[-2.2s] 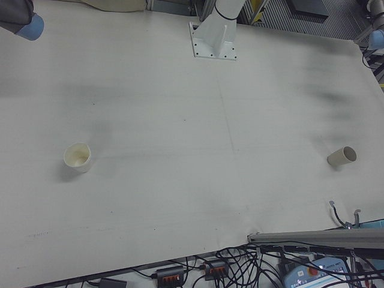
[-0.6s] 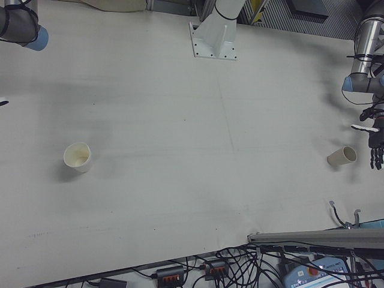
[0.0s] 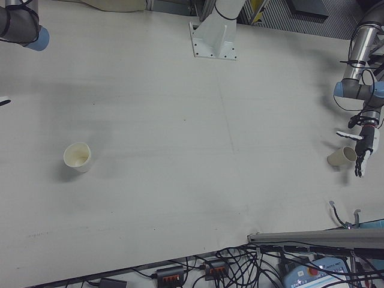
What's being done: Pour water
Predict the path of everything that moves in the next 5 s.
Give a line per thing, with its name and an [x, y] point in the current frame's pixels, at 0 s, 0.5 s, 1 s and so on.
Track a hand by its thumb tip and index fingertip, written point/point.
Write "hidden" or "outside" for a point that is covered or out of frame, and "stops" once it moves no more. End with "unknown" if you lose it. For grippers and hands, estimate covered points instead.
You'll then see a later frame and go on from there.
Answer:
beige paper cup: [342, 157] [342, 157] [342, 157] [342, 157] [340, 156] [338, 155] [335, 154] [336, 154] [340, 155] [344, 156] [355, 149]
left robot hand: [11, 100]/[0, 165] [11, 101]/[0, 165] [10, 101]/[0, 165] [9, 100]/[0, 165] [9, 100]/[0, 165] [8, 100]/[0, 165] [8, 100]/[0, 165] [6, 100]/[0, 165] [4, 99]/[0, 164] [2, 99]/[0, 163] [11, 104]/[0, 170]
right robot hand: [337, 133]/[362, 174] [337, 136]/[362, 177] [336, 138]/[358, 177] [336, 139]/[357, 178] [332, 139]/[351, 178] [327, 139]/[342, 176] [321, 139]/[333, 175] [321, 142]/[332, 172] [324, 146]/[334, 169] [328, 150]/[337, 165] [339, 145]/[350, 157]

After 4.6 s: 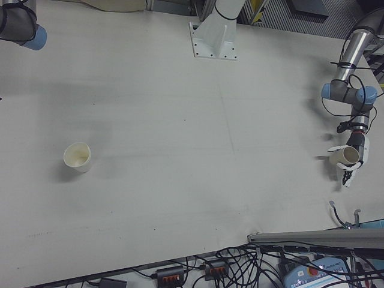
beige paper cup: [344, 157] [357, 147] [370, 138] [375, 135] [377, 134] [377, 134] [378, 133] [379, 133] stops
left robot hand: [2, 98]/[0, 163] [13, 105]/[0, 171] [24, 111]/[0, 179] [43, 118]/[13, 187] [65, 126]/[31, 194] [71, 124]/[39, 190] [83, 128]/[57, 190] [87, 130]/[61, 190] [88, 132]/[62, 190] [87, 133]/[60, 191] [86, 134]/[59, 191]
right robot hand: [328, 151]/[337, 164] [341, 144]/[352, 155] [354, 136]/[367, 146] [360, 133]/[374, 142] [363, 132]/[376, 140] [364, 131]/[378, 140] [365, 130]/[379, 139] [366, 130]/[380, 139] [367, 129]/[382, 138] stops

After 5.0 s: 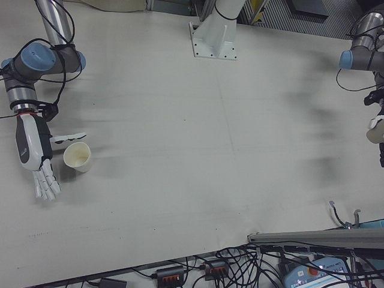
white stacked paper cup: [78, 158] [82, 161] [86, 165] [83, 164] [78, 160] [80, 153] [114, 134] [148, 114] [165, 97] [181, 79] [182, 77]
beige paper cup: [381, 131] [382, 132] [383, 133] hidden hidden hidden hidden [274, 101] [244, 100] [212, 100] [201, 101]
left robot hand: [86, 134]/[59, 191] [92, 139]/[74, 187] [99, 144]/[89, 182] [99, 147]/[89, 178] [95, 148]/[83, 174] [99, 146]/[85, 168] [128, 128]/[123, 148] [157, 110]/[161, 128] [172, 91]/[181, 108] [185, 72]/[200, 89] [185, 69]/[204, 85]
right robot hand: [368, 128]/[383, 137] [371, 128]/[383, 137] [374, 128]/[383, 137] outside outside outside outside [259, 98]/[262, 104] [232, 98]/[233, 106] [202, 98]/[201, 108] [191, 98]/[190, 111]

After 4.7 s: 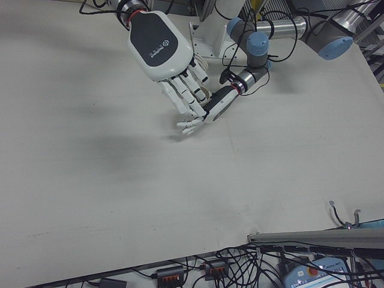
white stacked paper cup: [187, 73] [180, 79] [173, 86] [170, 75] [155, 48] [87, 79] [22, 109] hidden hidden hidden hidden
beige paper cup: [200, 100] [201, 101] [203, 103] [206, 101] [236, 109] [292, 127] [346, 143] [347, 145] [349, 146] [348, 147] [341, 147]
left robot hand: [190, 65]/[207, 82] [182, 71]/[202, 87] [173, 77]/[197, 92] [170, 65]/[195, 78] [157, 39]/[169, 61] [101, 74]/[96, 91] [48, 108]/[28, 119] outside outside outside outside
right robot hand: [191, 98]/[189, 109] [191, 99]/[190, 111] [192, 100]/[191, 114] [195, 99]/[192, 110] [223, 105]/[222, 115] [278, 123]/[281, 132] [330, 139]/[337, 148] [332, 140]/[339, 150] [335, 141]/[341, 151] [334, 139]/[340, 152] [327, 132]/[333, 154]

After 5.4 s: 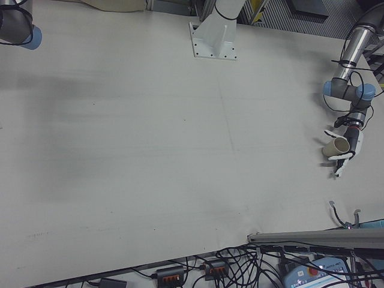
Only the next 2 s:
left robot hand: [1, 127]/[0, 150] outside outside outside [39, 147]/[0, 201]
right robot hand: [325, 131]/[328, 159] [343, 131]/[353, 167] [361, 130]/[377, 175] outside outside

